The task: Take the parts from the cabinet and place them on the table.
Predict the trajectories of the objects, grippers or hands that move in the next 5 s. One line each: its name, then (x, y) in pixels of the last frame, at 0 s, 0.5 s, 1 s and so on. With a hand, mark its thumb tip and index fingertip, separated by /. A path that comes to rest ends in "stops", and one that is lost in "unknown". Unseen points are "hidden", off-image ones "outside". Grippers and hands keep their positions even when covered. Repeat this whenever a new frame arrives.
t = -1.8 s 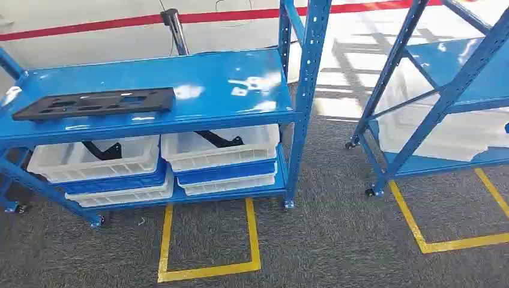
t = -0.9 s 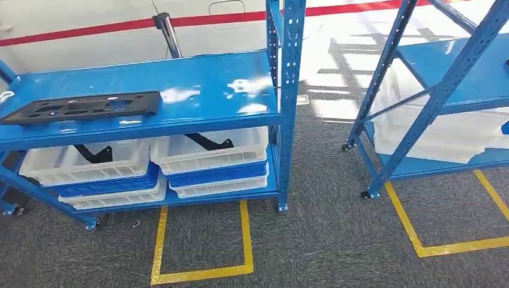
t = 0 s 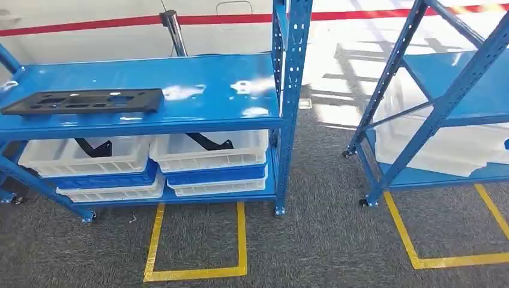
left robot hand: outside outside outside outside outside outside outside outside (105, 280)/(108, 267) (79, 252)/(76, 237) (54, 227)/(52, 204)

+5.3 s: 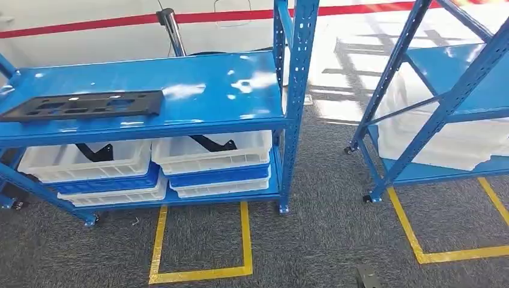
black plastic license plate holder: (83, 106) (89, 100) (92, 101) (95, 103) (96, 104) (96, 105) (95, 113) (86, 130) (85, 148) (88, 161) (88, 168)
left robot hand: outside outside outside outside (68, 147)/(61, 118) (69, 151)/(63, 124) (73, 158)/(67, 131) (73, 162)/(68, 136) (72, 165)/(65, 138) (79, 173)/(67, 147) (96, 186)/(86, 149)

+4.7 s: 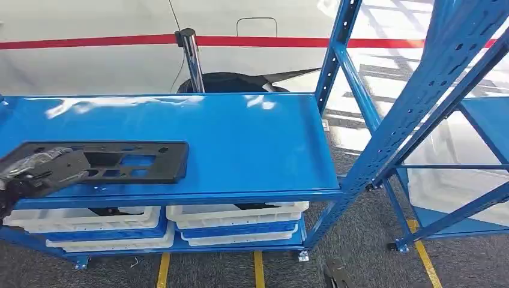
black plastic license plate holder: (93, 163) (85, 171) (96, 171) (91, 175) (94, 175) (86, 173) (79, 171) (75, 160) (50, 102) (44, 86) (43, 85)
left robot hand: (86, 174)/(71, 150) (103, 193)/(96, 149) (114, 194)/(109, 158) (109, 199)/(103, 160) (99, 195)/(91, 155) (93, 193)/(83, 168) (91, 183)/(80, 168) (75, 169)/(63, 156) (56, 121)/(37, 119) (48, 105)/(27, 108) (42, 98)/(20, 105)

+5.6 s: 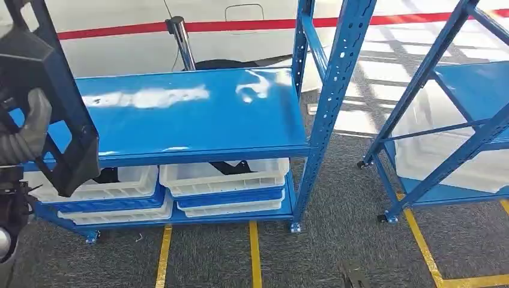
black plastic license plate holder: (43, 83) (45, 84) (45, 84) (44, 85) (45, 87) (46, 89) (50, 95) (52, 105) (48, 116) (42, 115) (41, 112)
left robot hand: (35, 91)/(13, 102) (38, 91)/(15, 103) (38, 92)/(14, 104) (36, 93)/(12, 105) (40, 95)/(16, 108) (45, 97)/(19, 110) (52, 102)/(28, 113) (57, 112)/(33, 121) (53, 126)/(29, 133) (47, 126)/(24, 133) (46, 122)/(23, 129)

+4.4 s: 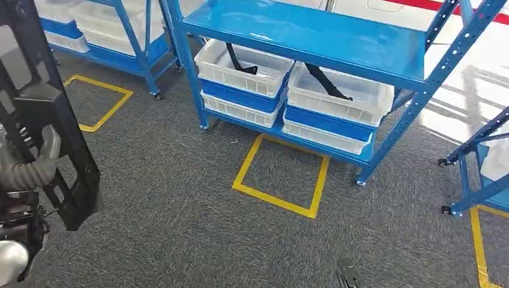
black plastic license plate holder: (42, 116) (41, 113) (40, 110) (43, 111) (46, 111) (46, 111) (46, 110) (46, 110) (45, 111) (50, 110) (54, 108)
human hand: outside outside outside outside outside outside outside (114, 109)/(116, 118) (158, 94)/(156, 102) (198, 87)/(196, 95) (233, 83)/(230, 91)
second robot's hand: outside outside outside outside (99, 30)/(107, 33) (157, 25)/(165, 29) (216, 20)/(222, 25) (273, 16)/(278, 22) (324, 19)/(329, 27) (382, 33)/(386, 42) (431, 50)/(433, 59)

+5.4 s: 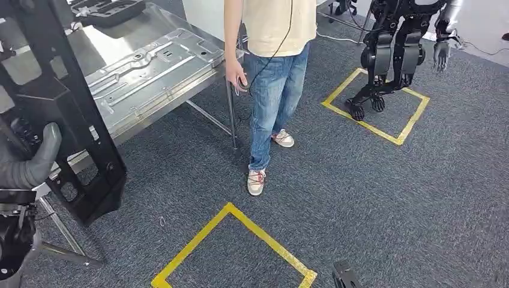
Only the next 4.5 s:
black plastic license plate holder: (54, 108) (53, 108) (52, 108) (97, 68) (129, 41) (103, 61) (91, 75) (88, 74) (82, 71) (76, 73)
black part in translucent plastic bag: hidden hidden hidden (56, 49) (302, 41) (222, 60) (160, 52) (218, 46) (329, 74) (139, 88)
left robot hand: (52, 124)/(27, 130) (51, 124)/(26, 130) (50, 124)/(25, 130) (97, 68)/(72, 72) (127, 33)/(99, 33) (103, 52)/(78, 52) (92, 72)/(66, 69) (86, 74)/(60, 72) (82, 68)/(55, 67) (77, 69)/(50, 68)
human hand: (246, 84)/(243, 91) (264, 87)/(260, 94) (282, 89)/(278, 96) (321, 98)/(314, 107) (312, 103)/(306, 112) (301, 100)/(297, 109) (314, 104)/(308, 113) (309, 105)/(302, 113) (305, 109)/(299, 117) (305, 114)/(299, 122)
second robot's hand: (434, 60)/(437, 70) (455, 74)/(457, 84) (475, 88)/(478, 99) outside outside outside (491, 115)/(487, 127) (488, 111)/(483, 124) (473, 106)/(469, 120) (463, 106)/(460, 119)

